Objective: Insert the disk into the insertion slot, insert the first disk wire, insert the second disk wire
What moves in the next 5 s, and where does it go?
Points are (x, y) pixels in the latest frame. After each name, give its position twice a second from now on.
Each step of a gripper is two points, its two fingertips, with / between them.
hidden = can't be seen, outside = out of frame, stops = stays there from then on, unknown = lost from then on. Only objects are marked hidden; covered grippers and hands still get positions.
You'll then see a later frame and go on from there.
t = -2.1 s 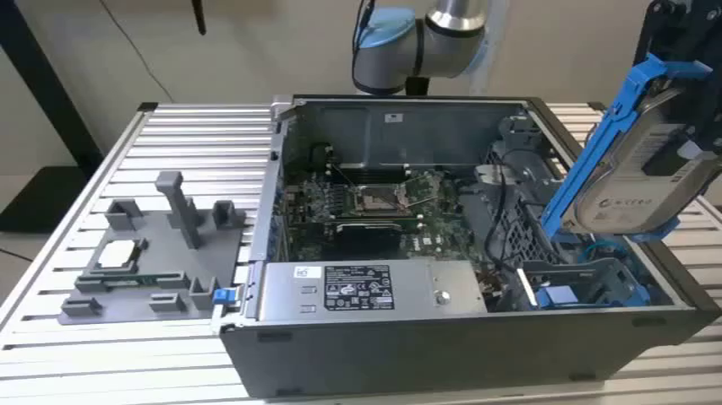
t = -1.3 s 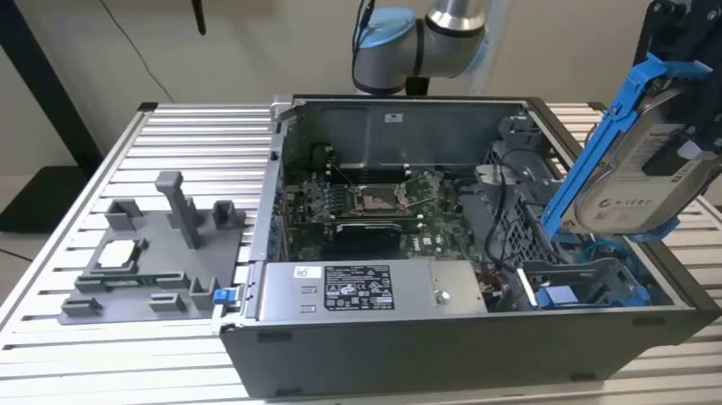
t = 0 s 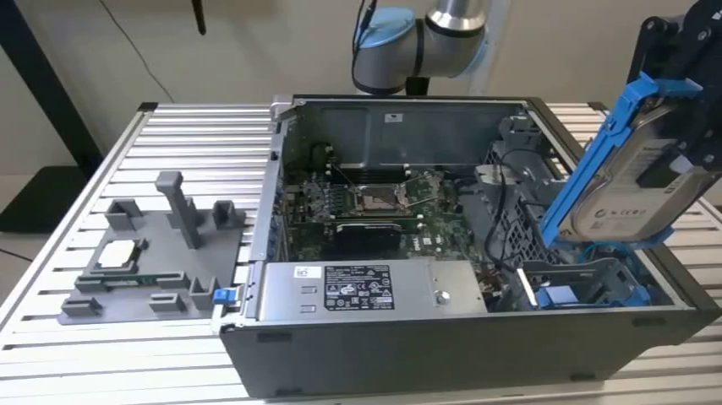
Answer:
hard disk in blue caddy: (628, 172) (627, 181) (623, 191) (617, 198) (610, 205) (606, 213) (602, 218) (599, 221) (596, 224) (592, 227) (588, 234)
gripper: (617, 129)/(690, 199) (618, 139)/(690, 209) (616, 147)/(685, 218) (612, 155)/(678, 226) (607, 162)/(671, 233) (602, 169)/(664, 241) (598, 175)/(658, 247) (594, 180)/(652, 252) (594, 183)/(651, 254) (591, 186)/(647, 257) (588, 187)/(642, 257)

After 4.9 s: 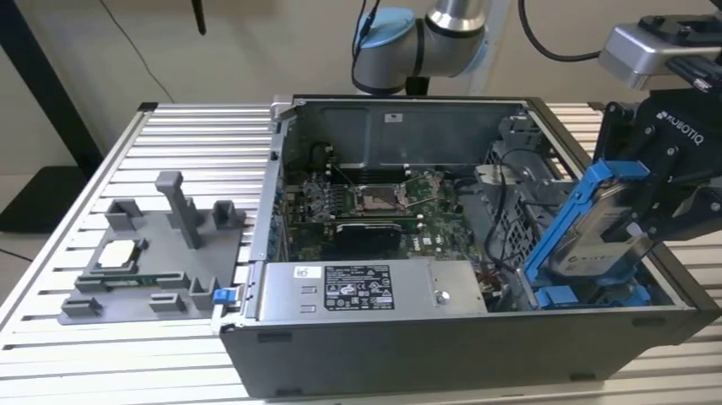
hard disk in blue caddy: (590, 230) (580, 251) (571, 272) (561, 293) (552, 314) stops
gripper: (589, 187)/(643, 257) (584, 189)/(637, 258) (581, 195)/(631, 264) (581, 195)/(631, 265) (584, 187)/(636, 257) (578, 179)/(628, 246) (572, 175)/(620, 239) (569, 177)/(616, 242) stops

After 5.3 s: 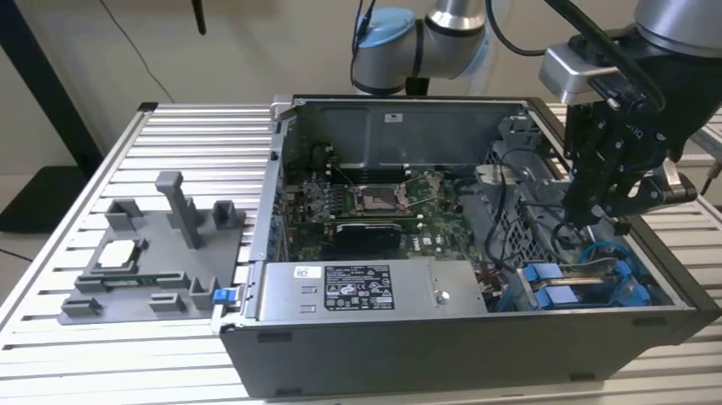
gripper: (563, 174)/(609, 238) (562, 170)/(608, 235) (564, 169)/(609, 233) (580, 207)/(580, 207) (582, 207)/(582, 207) (584, 211)/(584, 211) (585, 215)/(585, 215) (586, 220)/(586, 220) stops

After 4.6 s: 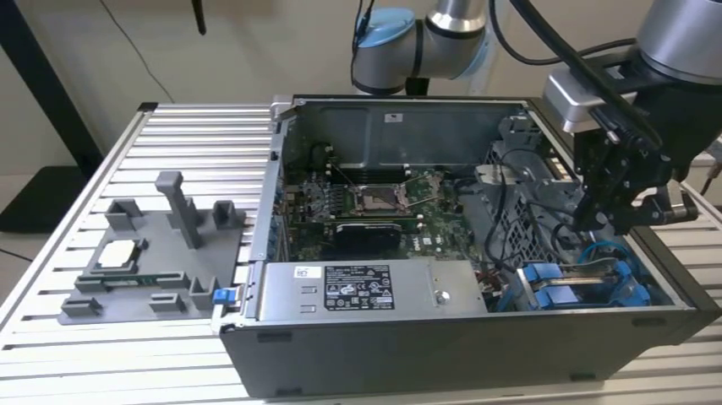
black disk cable: (553, 210) (555, 211) (557, 213) (558, 214) (558, 217) (558, 218) (557, 219) (555, 219) (558, 219) (562, 218) (568, 216)
gripper: (587, 221)/(587, 221) (591, 224)/(591, 224) (595, 228)/(595, 228) (599, 231)/(599, 231) (598, 236)/(598, 236) (595, 240)/(595, 240) (593, 243)/(593, 243) (590, 247)/(590, 247) (590, 250)/(590, 250) (602, 250)/(602, 250) (608, 251)/(608, 251)

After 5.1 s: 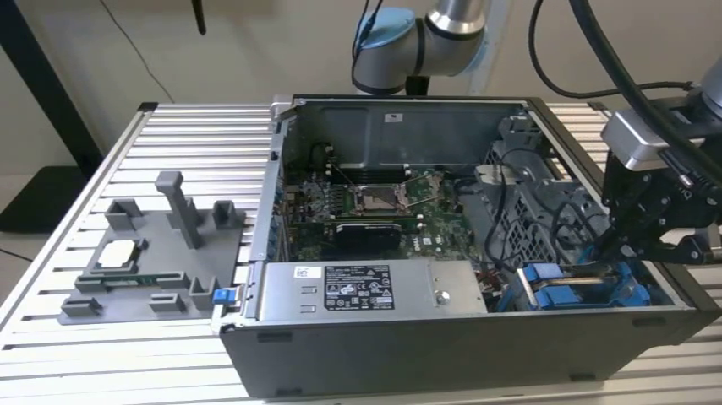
gripper: (608, 251)/(608, 251) (608, 253)/(608, 253) (606, 255)/(606, 255) (605, 256)/(605, 256) (604, 258)/(604, 258) (603, 259)/(603, 259) (603, 260)/(603, 260) (600, 263)/(600, 263) (591, 222)/(628, 292) (594, 217)/(633, 287) (598, 212)/(637, 282)

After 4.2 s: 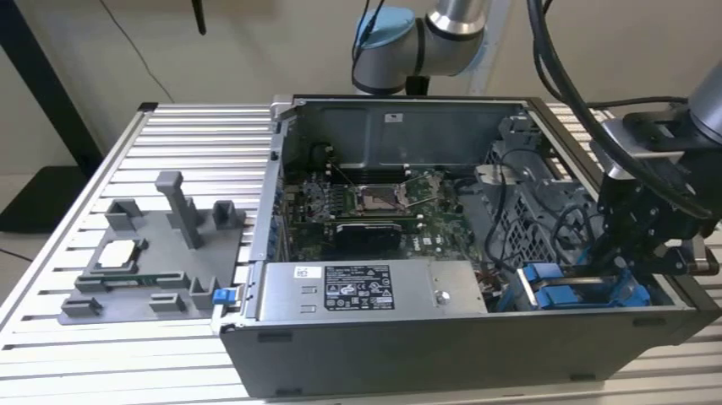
gripper: (592, 220)/(630, 290) (596, 215)/(634, 285) (599, 210)/(638, 280) (601, 205)/(642, 276) (602, 204)/(642, 275) (602, 204)/(643, 275) (603, 203)/(643, 274) (601, 200)/(641, 271) (607, 189)/(649, 259) (608, 184)/(650, 254) (608, 183)/(650, 252)

